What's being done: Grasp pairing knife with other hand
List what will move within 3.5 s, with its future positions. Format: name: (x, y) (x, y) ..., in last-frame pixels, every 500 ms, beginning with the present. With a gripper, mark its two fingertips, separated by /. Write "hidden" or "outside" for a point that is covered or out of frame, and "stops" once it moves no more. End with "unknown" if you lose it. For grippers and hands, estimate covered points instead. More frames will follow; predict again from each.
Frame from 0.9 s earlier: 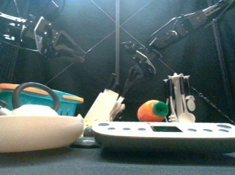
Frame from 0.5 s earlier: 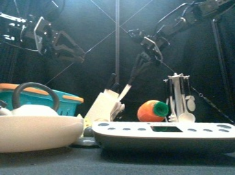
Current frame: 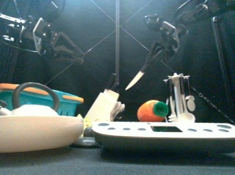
paring knife with white blade and black handle: (137, 76) (143, 66) (148, 55) (146, 56) (143, 57) (142, 58) (140, 65) (139, 71)
left gripper: (84, 56)/(83, 62) (88, 57)/(87, 63) (93, 58)/(92, 65) (108, 57)/(105, 65) (124, 56)/(119, 65) (127, 60)/(124, 65) (123, 62)/(122, 66) (120, 63)/(119, 67)
right gripper: (144, 65)/(147, 67) (155, 56)/(158, 59) (166, 48)/(168, 50) (165, 49)/(166, 51) (163, 49)/(164, 52) (162, 50)/(164, 53) (161, 63)/(163, 67) (160, 73)/(163, 78)

